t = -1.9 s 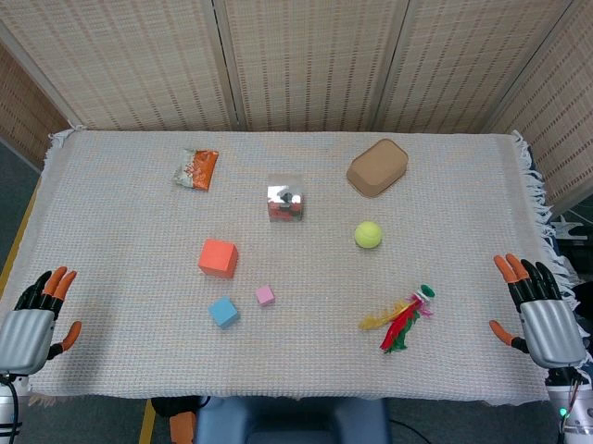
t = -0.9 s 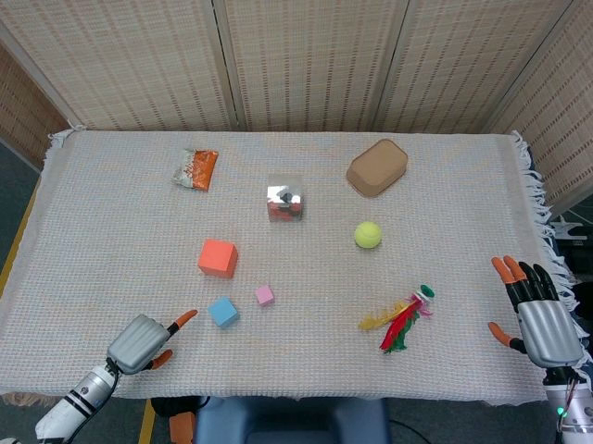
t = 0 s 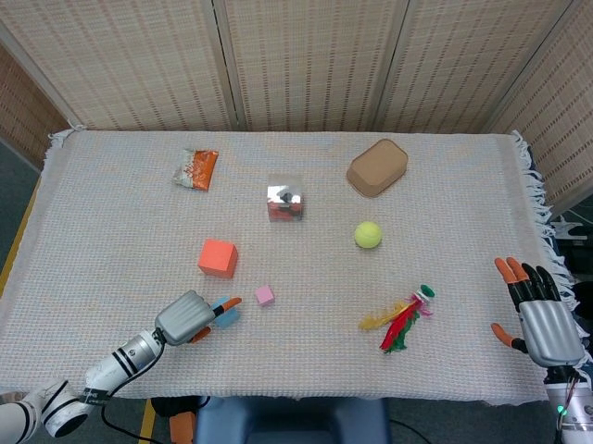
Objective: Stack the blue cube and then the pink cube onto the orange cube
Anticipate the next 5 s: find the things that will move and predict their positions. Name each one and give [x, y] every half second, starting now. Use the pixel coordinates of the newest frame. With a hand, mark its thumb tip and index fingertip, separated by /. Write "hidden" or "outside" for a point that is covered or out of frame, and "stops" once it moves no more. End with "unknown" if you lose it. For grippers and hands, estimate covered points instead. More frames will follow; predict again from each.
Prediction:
blue cube: [224, 312] [226, 312] [229, 312] [219, 305] [205, 287] [216, 268] [224, 250] [218, 250] stops
left robot hand: [209, 328]/[241, 300] [212, 325]/[240, 300] [219, 323]/[240, 303] [210, 316]/[228, 294] [196, 298]/[210, 272] [209, 279]/[221, 251] [220, 263]/[229, 232] [214, 263]/[222, 231] [210, 265]/[220, 233] [212, 267]/[222, 235] [215, 267]/[228, 232]

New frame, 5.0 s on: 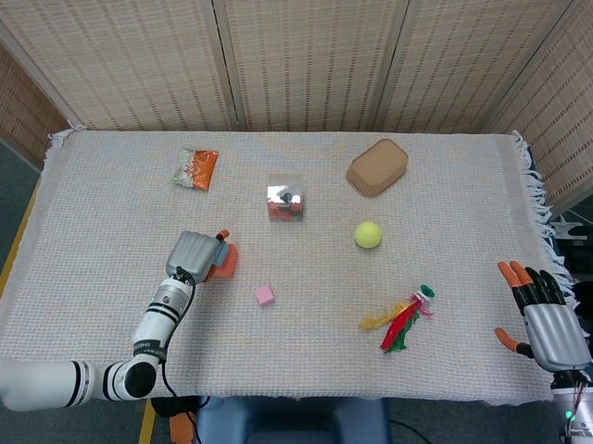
pink cube: [265, 296] [265, 296] [265, 296] [265, 296] [265, 296] [265, 296] [265, 296] [269, 300] [248, 302] [207, 296] [201, 277]
left robot hand: [215, 267]/[228, 232] [226, 286]/[246, 246] [228, 323]/[251, 288] [237, 319]/[267, 291] [246, 312]/[277, 290] [255, 308]/[278, 290] [258, 306]/[276, 291] [260, 307]/[277, 294] [239, 309]/[256, 290] [199, 304]/[213, 280] [194, 285]/[204, 258]
right robot hand: [496, 329]/[499, 263] [495, 330]/[498, 264] [493, 335]/[494, 268] [493, 334]/[494, 267] [496, 331]/[498, 265] [496, 332]/[498, 265] [497, 333]/[498, 266] [496, 334]/[498, 267] [495, 335]/[495, 268] [490, 338]/[487, 271] [488, 338]/[486, 271]

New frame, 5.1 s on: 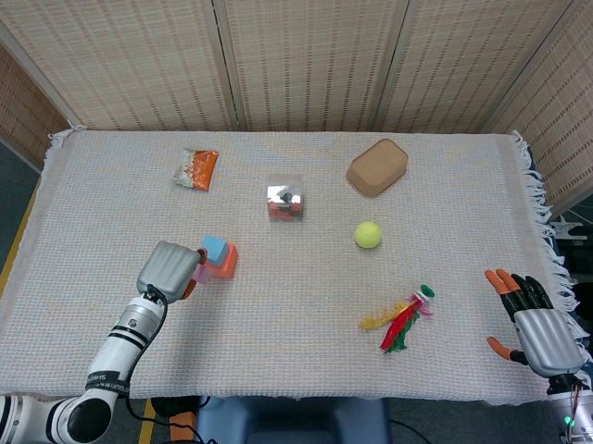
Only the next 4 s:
pink cube: [202, 273] [218, 257] [215, 247] stops
left robot hand: [195, 281]/[205, 253] [213, 266]/[225, 237] [210, 256]/[225, 228] [208, 254]/[223, 227] [208, 254]/[223, 226] [207, 255]/[222, 225] [207, 256]/[224, 223] [195, 267]/[216, 226] [160, 298]/[174, 252]
right robot hand: [488, 338]/[486, 271] [492, 336]/[491, 269] [495, 334]/[496, 266] [496, 333]/[498, 266] [496, 334]/[498, 266] [496, 334]/[498, 266] [497, 334]/[498, 267] [496, 336]/[497, 268] [494, 339]/[493, 272]

